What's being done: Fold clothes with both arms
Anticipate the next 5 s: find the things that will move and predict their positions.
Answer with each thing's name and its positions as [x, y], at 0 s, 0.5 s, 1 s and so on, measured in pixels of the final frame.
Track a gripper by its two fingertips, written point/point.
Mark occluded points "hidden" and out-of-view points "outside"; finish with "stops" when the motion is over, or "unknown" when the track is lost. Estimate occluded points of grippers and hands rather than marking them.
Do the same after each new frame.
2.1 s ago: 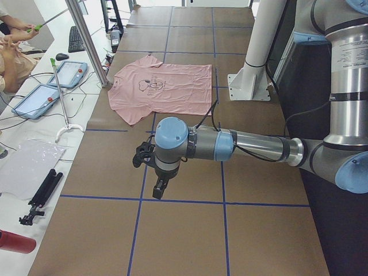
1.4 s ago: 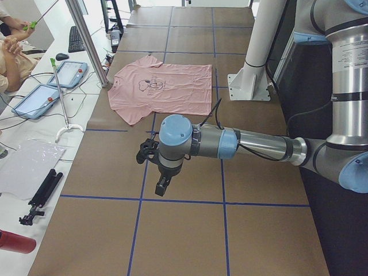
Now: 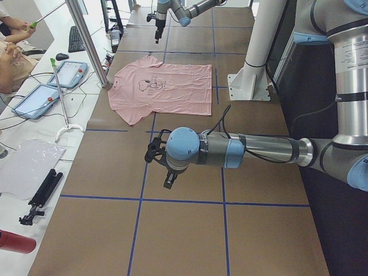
robot's left gripper: [172, 180]/[181, 159] [172, 178]/[181, 158] [172, 178]/[182, 158] [173, 178]/[182, 158] [173, 178]/[182, 158] [173, 179]/[182, 159] [173, 177]/[182, 157] [173, 174]/[183, 154] [151, 155]/[161, 136] [131, 135]/[138, 120] [126, 123]/[131, 111]
robot's right gripper: [153, 50]/[157, 45] [149, 55]/[153, 50] [149, 57]/[152, 53] [148, 58]/[152, 54] [149, 58]/[151, 55] [149, 57]/[149, 57] [147, 63]/[147, 63] [142, 68]/[142, 68] [141, 67]/[145, 63] [155, 58]/[159, 55] [166, 48]/[169, 46]

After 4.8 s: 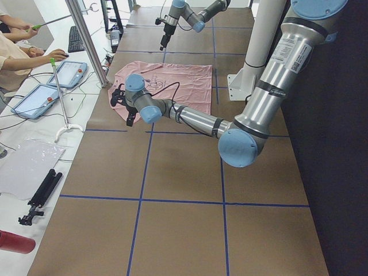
robot's left gripper: [131, 123]/[135, 110] [126, 124]/[131, 113] [129, 126]/[132, 117] [130, 126]/[132, 121] [129, 114]/[130, 114] [135, 96]/[135, 96] [138, 95]/[138, 94] [144, 94]/[145, 87] [156, 99]/[157, 89] stops
robot's right gripper: [163, 50]/[166, 47] [168, 50]/[171, 47] [170, 51]/[173, 49] [171, 51]/[173, 49] [171, 51]/[174, 49] [171, 51]/[174, 49] [172, 52]/[175, 50] [177, 56]/[179, 53] [198, 67]/[202, 64] [206, 67]/[211, 64] [207, 68]/[213, 66]

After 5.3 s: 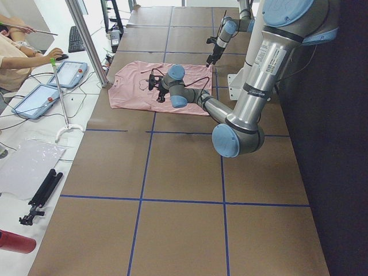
robot's left gripper: [158, 101]/[159, 91] [158, 100]/[159, 90] [158, 99]/[159, 89] [167, 96]/[166, 85] [191, 104]/[188, 94] [203, 109]/[199, 100] [209, 113]/[205, 105] [214, 117]/[209, 110] [214, 119]/[210, 112] stops
robot's right gripper: [207, 68]/[213, 66] [208, 69]/[213, 66] [210, 68]/[210, 68] [211, 65]/[211, 65] [212, 62]/[212, 62] stops

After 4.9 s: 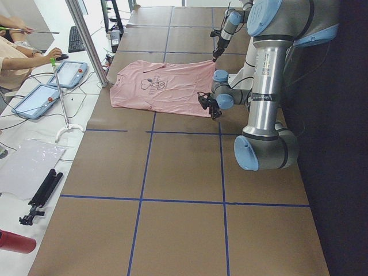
pink t-shirt: [163, 88] [163, 88] [167, 86] [171, 84] [176, 84] [167, 84] [158, 85] [156, 85] stops
robot's left gripper: [214, 119]/[210, 114] [211, 117]/[210, 115] [211, 111]/[211, 111] [229, 97]/[229, 96] [219, 90]/[218, 89] [179, 89]/[179, 89] [159, 85]/[159, 84] [149, 87]/[149, 87] [144, 93]/[144, 93] [142, 98]/[142, 98] [141, 99]/[141, 98]
robot's right gripper: [214, 63]/[214, 63] [214, 63]/[214, 63] [214, 62]/[214, 62] [219, 55]/[219, 55] [208, 46]/[208, 45] [177, 46]/[177, 46] [162, 40]/[163, 40] [156, 44]/[156, 44] [150, 53]/[151, 53] [147, 57]/[147, 57] [146, 59]/[147, 59]

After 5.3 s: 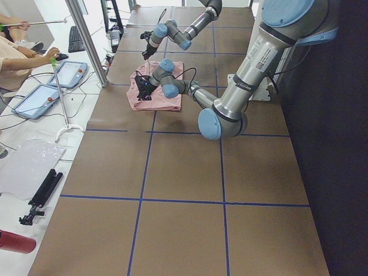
pink t-shirt: [155, 87] [155, 87] [155, 87] [155, 87] [155, 87] [155, 87] [155, 87] [158, 86] [163, 83] [171, 81] [182, 78]
robot's left gripper: [139, 100]/[139, 99] [139, 98]/[138, 93] [141, 96]/[139, 90] [141, 94]/[140, 89] [141, 93]/[140, 87] [142, 94]/[140, 88] [142, 93]/[140, 88] [142, 94]/[141, 88] [143, 92]/[141, 86] [146, 85]/[145, 79] [157, 83]/[156, 77]
robot's right gripper: [146, 60]/[147, 60] [146, 61]/[151, 59] [168, 61]/[174, 60] [175, 62]/[181, 61] [177, 63]/[184, 62] [178, 64]/[184, 63] [179, 64]/[183, 63] [180, 64]/[182, 63] [184, 60]/[185, 60] [218, 57]/[218, 57] [230, 55]/[232, 54]

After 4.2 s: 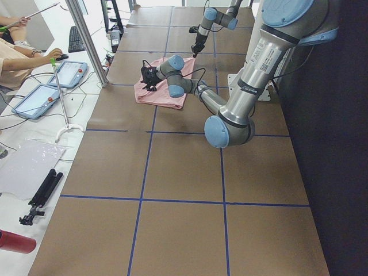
pink t-shirt: [164, 82] [176, 80] [187, 77] [198, 74] [199, 74] [199, 74] [199, 74] [199, 74] [197, 75] [191, 80] [181, 87]
robot's left gripper: [144, 89]/[142, 84] [149, 84]/[148, 78] [165, 87]/[163, 81] [191, 97]/[187, 91] [198, 99]/[194, 93] [197, 101]/[193, 95] [196, 101]/[193, 96] [196, 100]/[194, 98] [191, 99]/[191, 99] [167, 101]/[167, 101] [129, 101]/[129, 101]
robot's right gripper: [194, 59]/[194, 59] [230, 55]/[231, 55] [221, 53]/[224, 52] [191, 47]/[199, 48] [187, 48]/[196, 48] stops

